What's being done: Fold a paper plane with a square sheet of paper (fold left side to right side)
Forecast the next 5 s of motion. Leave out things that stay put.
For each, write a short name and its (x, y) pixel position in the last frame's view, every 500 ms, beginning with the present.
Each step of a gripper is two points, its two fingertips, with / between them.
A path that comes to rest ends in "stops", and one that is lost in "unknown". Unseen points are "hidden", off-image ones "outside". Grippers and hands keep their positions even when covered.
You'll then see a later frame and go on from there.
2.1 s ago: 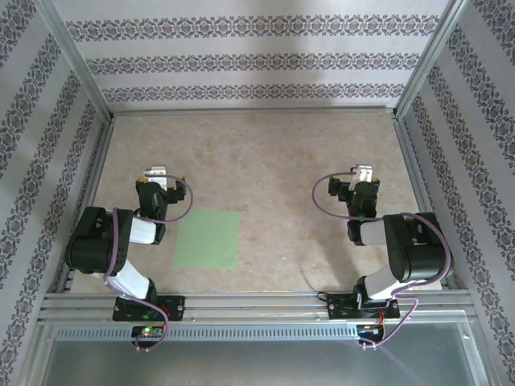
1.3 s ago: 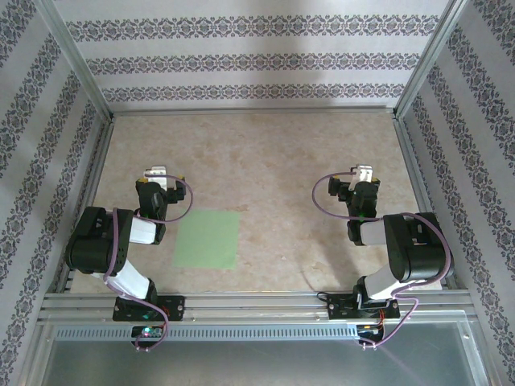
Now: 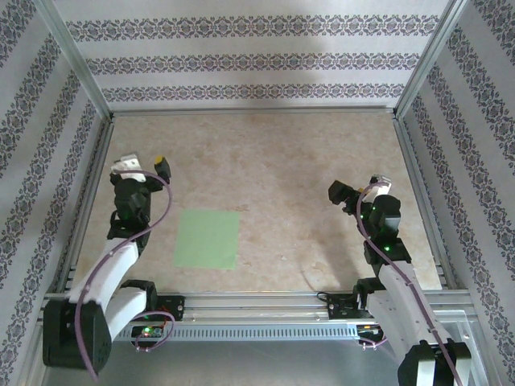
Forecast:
green paper sheet: (207, 239) (207, 239) (208, 238) (227, 230) (259, 212) (259, 212) (259, 212) (261, 211) (261, 210) (259, 208) (265, 196)
robot's left gripper: (127, 165)/(158, 158) (178, 202)/(201, 194) (208, 235)/(231, 226) (228, 228)/(250, 220) (259, 211)/(280, 201) (249, 210)/(267, 203) (240, 225)/(252, 221) (242, 225)/(252, 222) (243, 224)/(252, 220) (239, 220)/(252, 215) (205, 196)/(220, 186)
robot's right gripper: (336, 181)/(358, 190) (309, 190)/(330, 197) (299, 188)/(323, 193) (306, 191)/(331, 196) (319, 192)/(343, 201) (296, 188)/(316, 192) (266, 186)/(287, 185) (264, 194)/(285, 192) (259, 206)/(276, 202) (260, 209)/(269, 208) (267, 187)/(273, 187)

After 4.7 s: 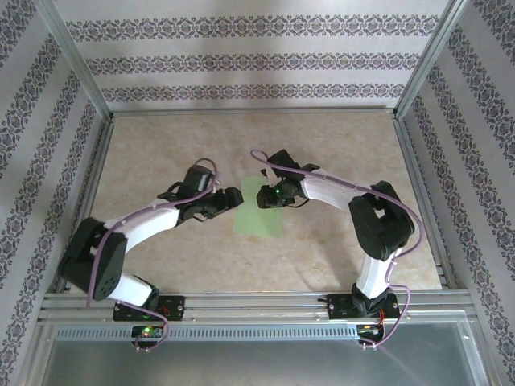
green paper sheet: (259, 207) (268, 189) (267, 179) (254, 184) (253, 198) (252, 212) (251, 213) (250, 214) (255, 214) (262, 213) (262, 214)
robot's left gripper: (228, 208)/(242, 201) (209, 186)/(221, 182) (225, 173)/(228, 178) (234, 175)/(234, 176) (237, 182)/(237, 182) (234, 208)/(234, 207) (231, 211)/(231, 211) (231, 212)/(231, 212) (236, 206)/(245, 203) (253, 207)/(263, 204) (259, 209)/(261, 208)
robot's right gripper: (261, 204)/(268, 204) (272, 177)/(277, 177) (263, 183)/(265, 182) (257, 180)/(259, 179) (280, 168)/(294, 170) (291, 191)/(303, 197) (277, 208)/(278, 209) (276, 214)/(276, 214) stops

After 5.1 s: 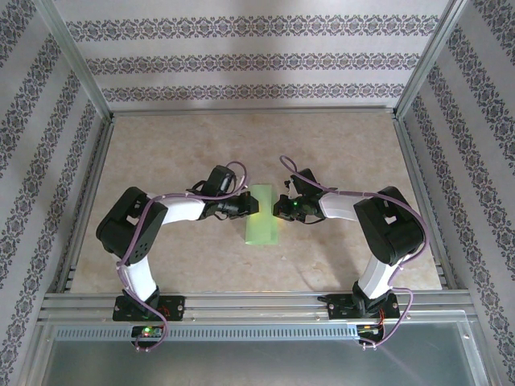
robot's left gripper: (260, 210)/(261, 210) (260, 210)/(260, 210) (260, 210)/(260, 210) (260, 210)/(260, 210) (259, 210)/(260, 209) (246, 203)/(255, 201) (245, 214)/(258, 212) stops
robot's right gripper: (274, 214)/(274, 214) (275, 212)/(276, 213) (277, 203)/(286, 207) (266, 206)/(272, 210) (267, 210)/(267, 210) (271, 213)/(271, 213) (270, 211)/(270, 212) (271, 214)/(272, 214) (273, 211)/(279, 213) (288, 205)/(296, 208) (290, 207)/(299, 210)

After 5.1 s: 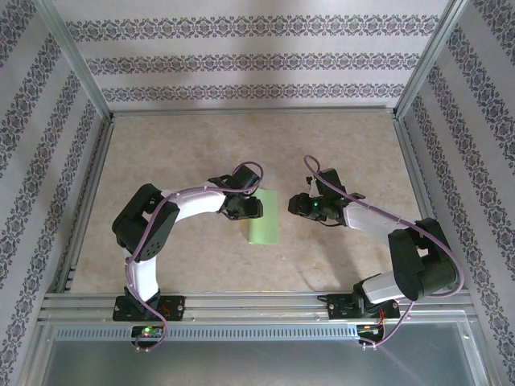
robot's left gripper: (248, 216)/(259, 215) (248, 216)/(259, 215) (248, 217)/(259, 215) (248, 217)/(260, 215) (248, 217)/(260, 216) (248, 217)/(260, 216) (248, 216)/(261, 215) (254, 207)/(262, 206) (264, 218)/(267, 218) (260, 220)/(263, 220) (254, 221)/(256, 221)
robot's right gripper: (290, 207)/(299, 210) (289, 207)/(299, 210) (288, 209)/(298, 212) (287, 209)/(296, 212) (279, 214)/(279, 214) (273, 219)/(273, 219) stops

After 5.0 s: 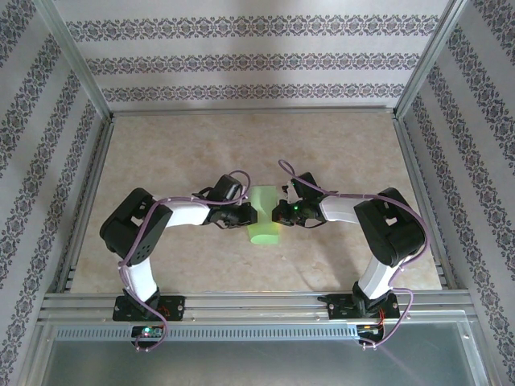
robot's left gripper: (254, 221)/(257, 221) (245, 220)/(247, 219) (257, 219)/(259, 219) (257, 221)/(259, 221) (257, 221)/(259, 221) (257, 222)/(259, 221) (256, 223)/(258, 222) (253, 230)/(255, 230) (251, 238)/(253, 238) (255, 231)/(257, 231) (257, 237)/(259, 237)
robot's right gripper: (273, 220)/(273, 220) (273, 220)/(273, 220) (272, 220)/(273, 220) (272, 220)/(273, 220) (264, 205)/(265, 206) (260, 208)/(260, 209) stops

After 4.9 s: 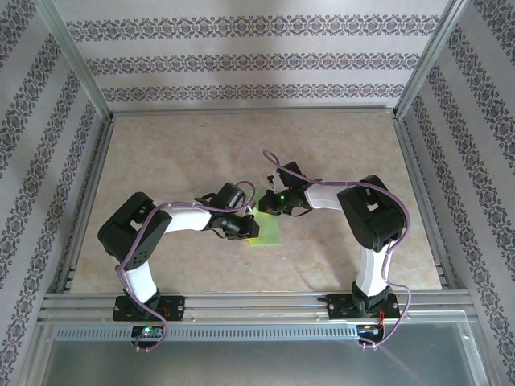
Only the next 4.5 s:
robot's left gripper: (257, 237)/(259, 236) (254, 242)/(255, 242) (248, 240)/(250, 240) (254, 226)/(256, 226) (255, 228)/(256, 228) (256, 228)/(257, 228) (258, 228)/(259, 228) (260, 219)/(261, 219) (259, 216)/(260, 216) (256, 206)/(257, 205)
robot's right gripper: (260, 210)/(261, 210) (260, 210)/(261, 210) (260, 210)/(261, 210) (260, 210)/(261, 210) (260, 210)/(262, 210) (271, 216)/(272, 216) (266, 238)/(267, 238) (267, 238)/(267, 238) (266, 237)/(267, 237) (267, 233)/(267, 233)

